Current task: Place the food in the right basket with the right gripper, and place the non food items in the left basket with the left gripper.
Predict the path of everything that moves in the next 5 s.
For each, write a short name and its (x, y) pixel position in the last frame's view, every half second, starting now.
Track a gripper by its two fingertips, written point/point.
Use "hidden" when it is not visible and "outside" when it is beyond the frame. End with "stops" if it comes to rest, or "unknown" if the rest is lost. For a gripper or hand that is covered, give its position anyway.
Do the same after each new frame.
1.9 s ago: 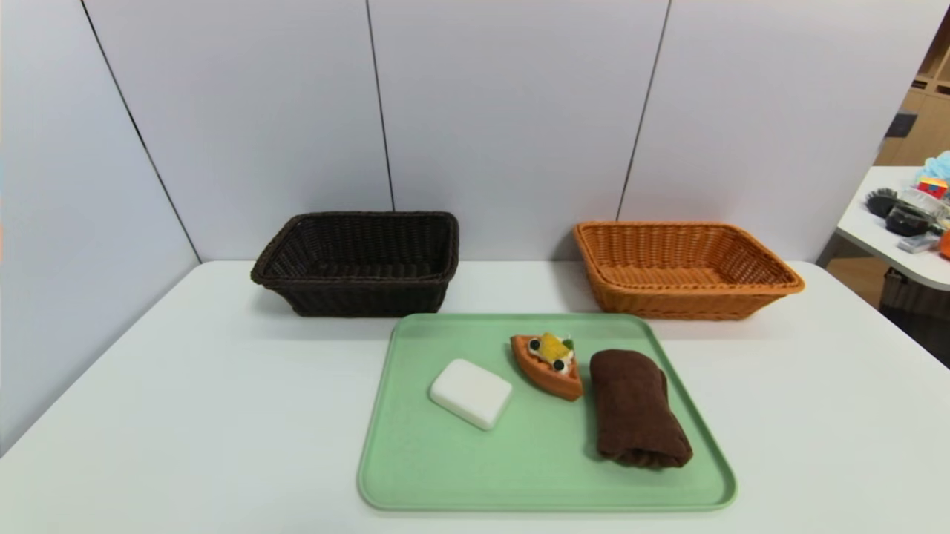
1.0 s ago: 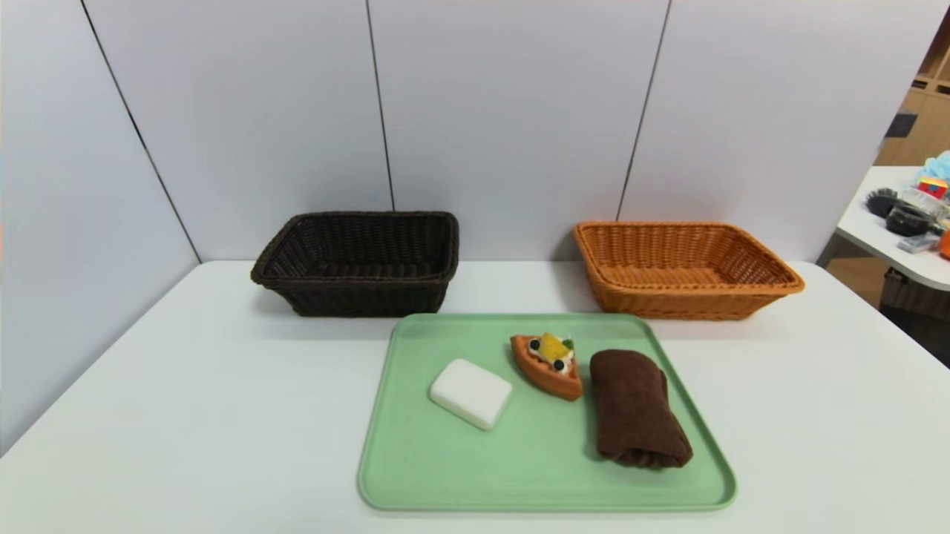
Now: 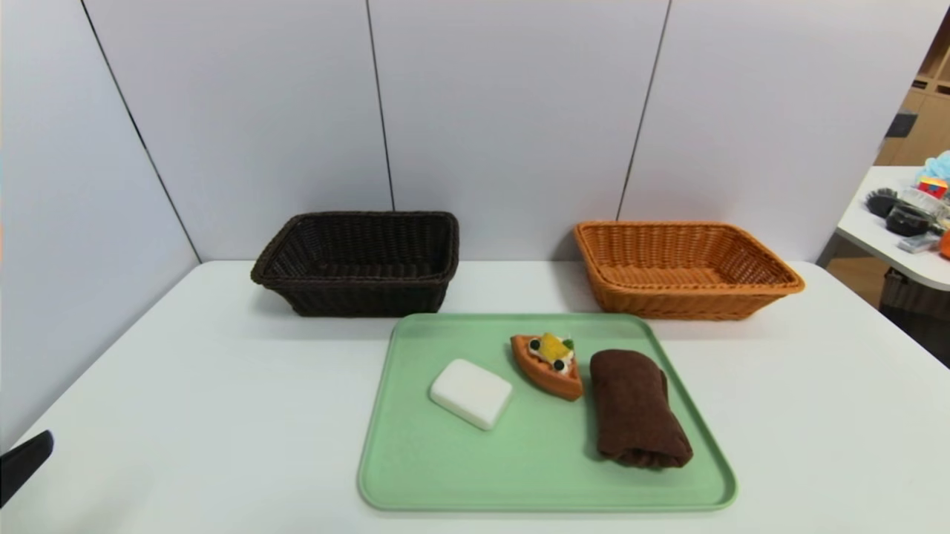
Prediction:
robot's left gripper: outside/(30, 444) (62, 358)/(155, 374) (179, 375)/(250, 396) (246, 362)/(310, 386) (283, 346)/(345, 369) (373, 313)/(438, 341) (399, 320)/(471, 339) (402, 337)/(478, 344) (407, 341)/(485, 337) (411, 360)/(484, 341) (417, 378)/(487, 356)
robot's right gripper: outside (933, 476)/outside (870, 465)/outside (812, 425)/(888, 411) (795, 407)/(869, 393) (794, 411)/(868, 398) (795, 412)/(869, 399) (795, 413)/(870, 400) (798, 418)/(873, 406) stops

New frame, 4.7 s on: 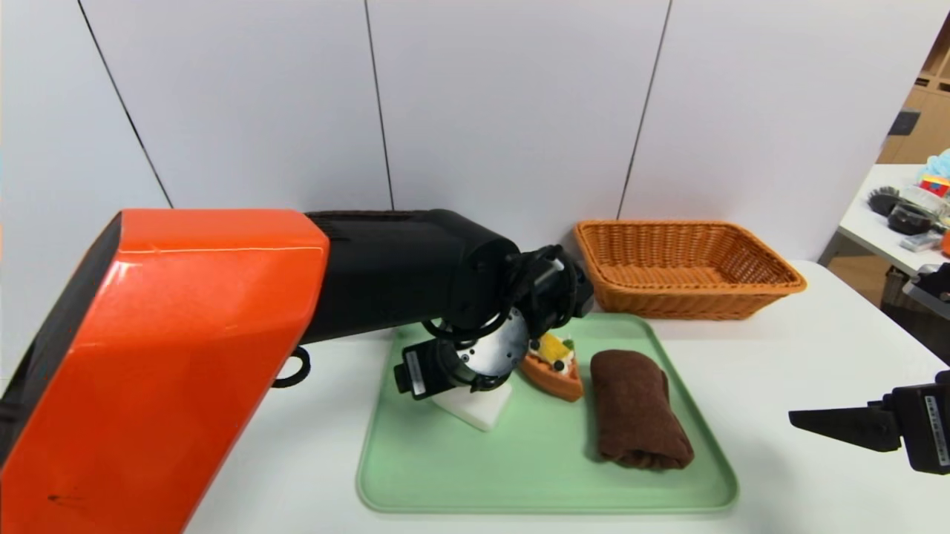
white soap bar: (471, 393) (471, 393) (471, 393) (471, 393) (471, 393) (471, 394) (470, 397) (462, 391) (442, 353) (388, 265) (375, 258)
robot's left gripper: (411, 373)/(482, 350) (422, 381)/(492, 358) (428, 379)/(498, 353) (423, 377)/(491, 346) (428, 387)/(495, 355) (438, 398)/(498, 370) (446, 394)/(484, 376) (437, 384)/(476, 367) (414, 336)/(458, 324) (364, 247)/(408, 240) (349, 209)/(388, 206)
robot's right gripper: (796, 422)/(870, 409) (794, 424)/(867, 410) (791, 430)/(864, 415) (787, 433)/(859, 417) (782, 433)/(853, 415) stops

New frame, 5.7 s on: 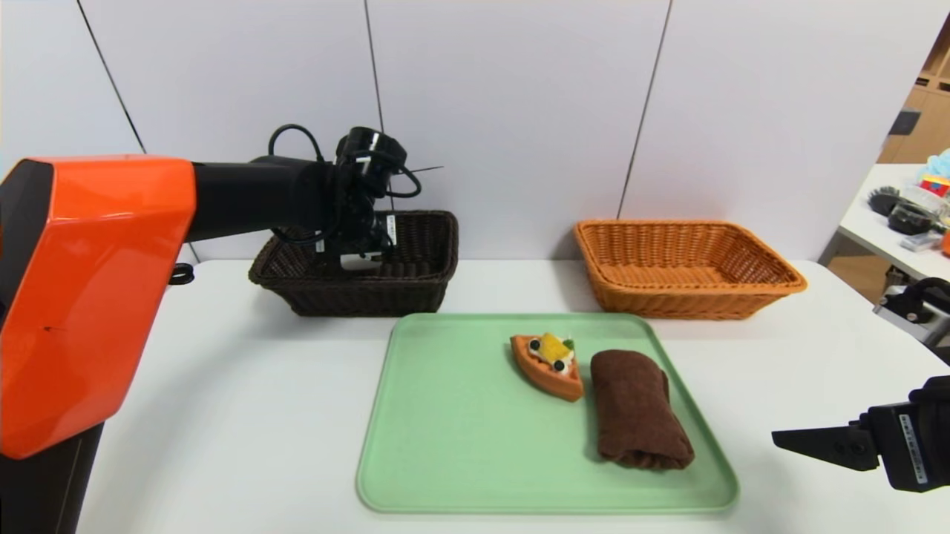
robot's left gripper: (343, 240)/(376, 237) (344, 252)/(376, 250) (337, 251)/(383, 248) (325, 233)/(382, 229) (332, 238)/(403, 231) (349, 308)/(432, 308) (344, 392)/(424, 428) (342, 396)/(412, 455) stops
robot's right gripper: (780, 443)/(852, 428) (781, 446)/(853, 431) (782, 445)/(854, 430) (783, 442)/(855, 427) (790, 437)/(863, 423) (795, 431)/(868, 416) (760, 384)/(829, 366) (658, 351)/(722, 321) (579, 316)/(649, 301) (538, 333)/(612, 325) (513, 354)/(585, 342)

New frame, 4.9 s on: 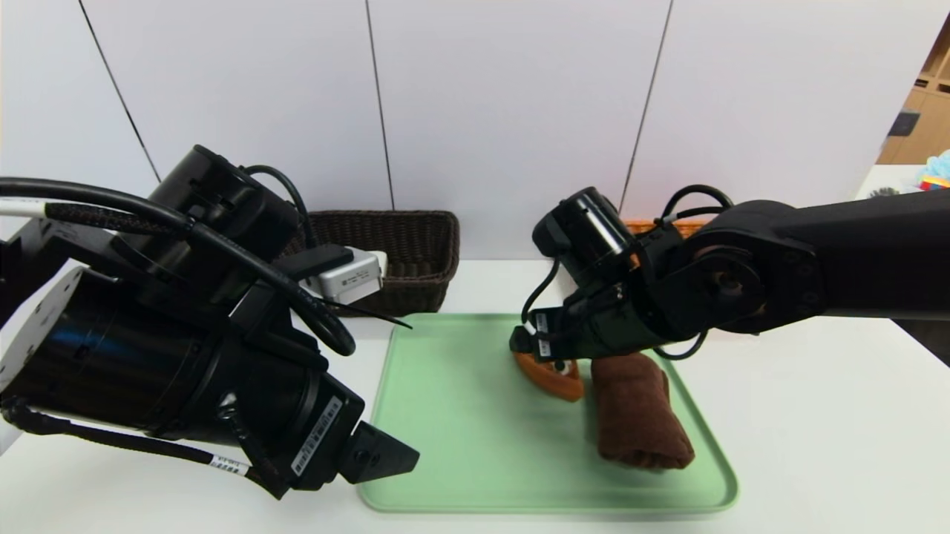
fruit-topped waffle slice: (548, 366) (548, 366) (548, 366) (548, 366) (545, 368) (546, 347) (563, 288) (616, 222) (653, 217) (664, 237) (668, 248)
robot's right gripper: (518, 348)/(591, 338) (513, 364)/(583, 351) (513, 371)/(582, 358) (511, 375)/(579, 361) (518, 374)/(572, 363) (530, 364)/(564, 357) (543, 295)/(579, 293) (605, 205)/(640, 210) (645, 213)/(676, 218) (649, 234)/(679, 237) (651, 248)/(680, 250)

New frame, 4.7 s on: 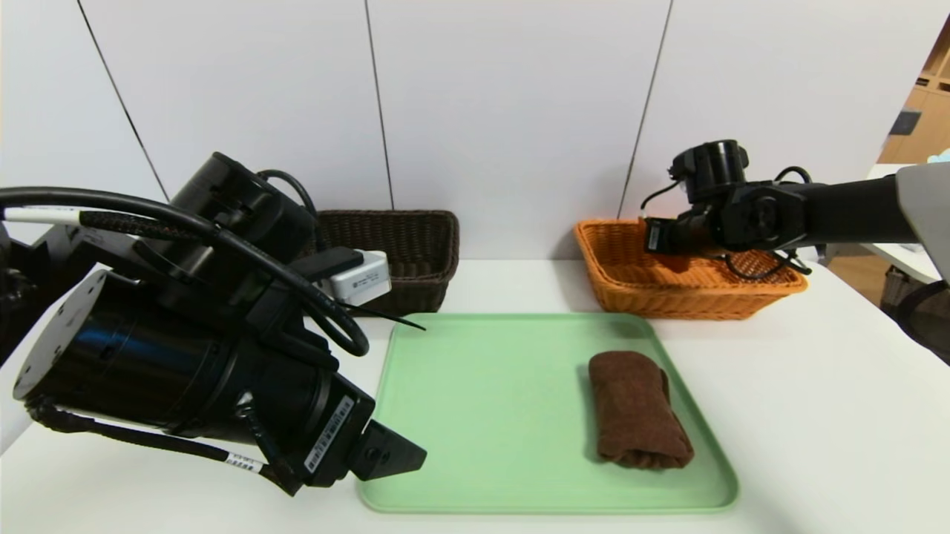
fruit-topped waffle slice: (668, 245) (668, 251) (664, 258) (657, 269) stops
robot's left gripper: (350, 393)/(422, 446) (353, 392)/(425, 444) (353, 391)/(424, 444) (349, 388)/(420, 442) (342, 385)/(414, 442) (368, 385)/(441, 448) (464, 370)/(552, 431) (522, 371)/(620, 415) (543, 378)/(639, 410) (577, 366)/(675, 387) (592, 373)/(684, 392)
robot's right gripper: (652, 242)/(681, 245) (651, 249)/(680, 251) (644, 248)/(688, 250) (643, 237)/(698, 240) (667, 204)/(732, 208) (708, 222)/(787, 228) (757, 308)/(848, 312) (806, 351)/(906, 355) (815, 395)/(903, 392) (829, 407)/(917, 403) (833, 414)/(921, 410)

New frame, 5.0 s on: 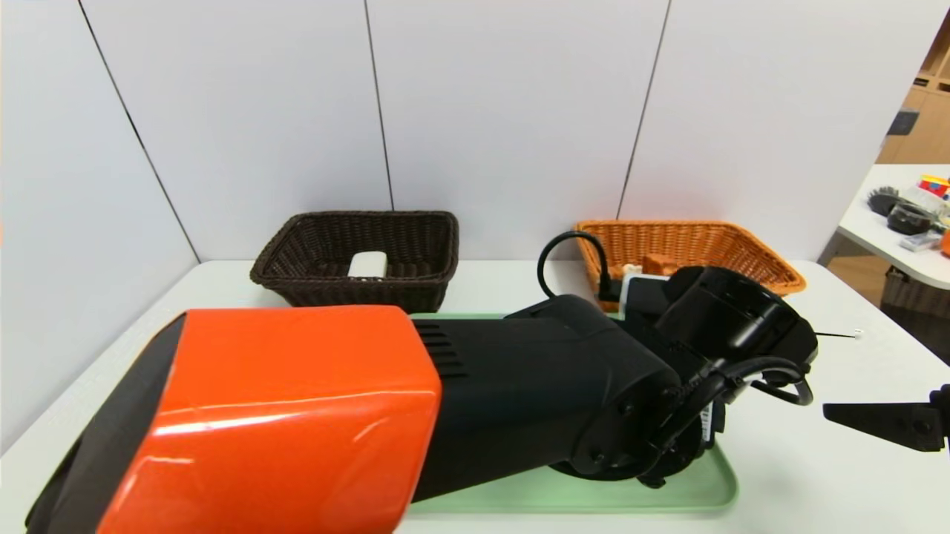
rolled brown towel: hidden hidden hidden hidden hidden (463, 266) (442, 257) (411, 244) (379, 230) (375, 225) (381, 235)
robot's left gripper: (592, 373)/(684, 392) (585, 382)/(670, 403) (584, 387)/(667, 409) (602, 392)/(647, 404) (597, 377)/(621, 383) (509, 298)/(532, 300) (372, 228)/(394, 229) (345, 233)/(360, 240) (359, 227)/(367, 237) (370, 213)/(378, 223) (376, 234)/(383, 245)
robot's right gripper: (833, 414)/(921, 410) (838, 426)/(926, 422) (843, 428)/(931, 423) (845, 426)/(933, 422) (845, 425)/(934, 421) (839, 424)/(925, 419) (837, 425)/(921, 418) (841, 426)/(924, 418) (857, 430)/(940, 421) (858, 438)/(941, 428) (859, 443)/(942, 433)

